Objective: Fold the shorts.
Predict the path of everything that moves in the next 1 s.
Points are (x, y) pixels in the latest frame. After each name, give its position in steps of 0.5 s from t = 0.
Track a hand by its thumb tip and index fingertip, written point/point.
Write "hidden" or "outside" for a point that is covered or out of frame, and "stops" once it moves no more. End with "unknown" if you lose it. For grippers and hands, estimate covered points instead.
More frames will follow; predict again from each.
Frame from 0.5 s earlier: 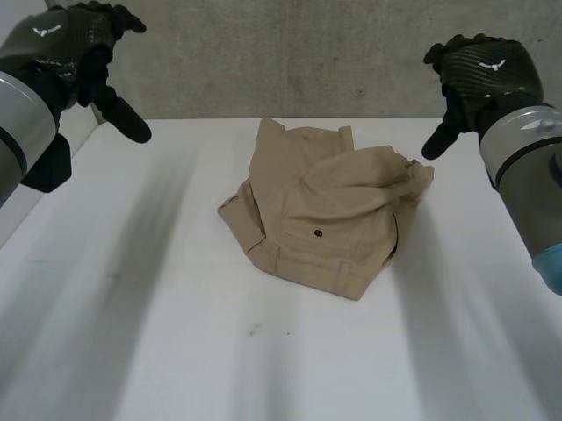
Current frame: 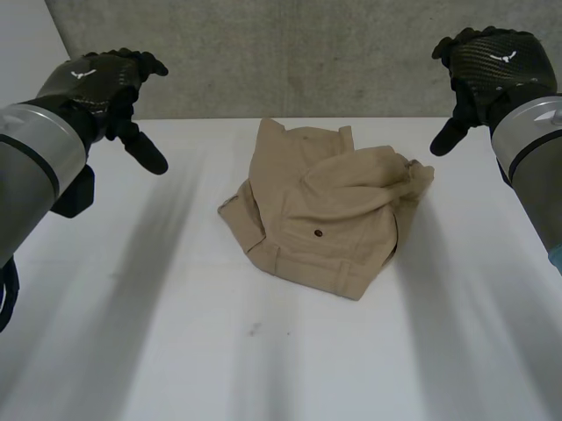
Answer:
left black-gloved robot hand: (162, 170)/(165, 73) (247, 277)/(266, 215) (264, 261)/(283, 213)
right black-gloved robot hand: (436, 152)/(434, 56) (423, 259)/(402, 180) (427, 295)/(401, 221)

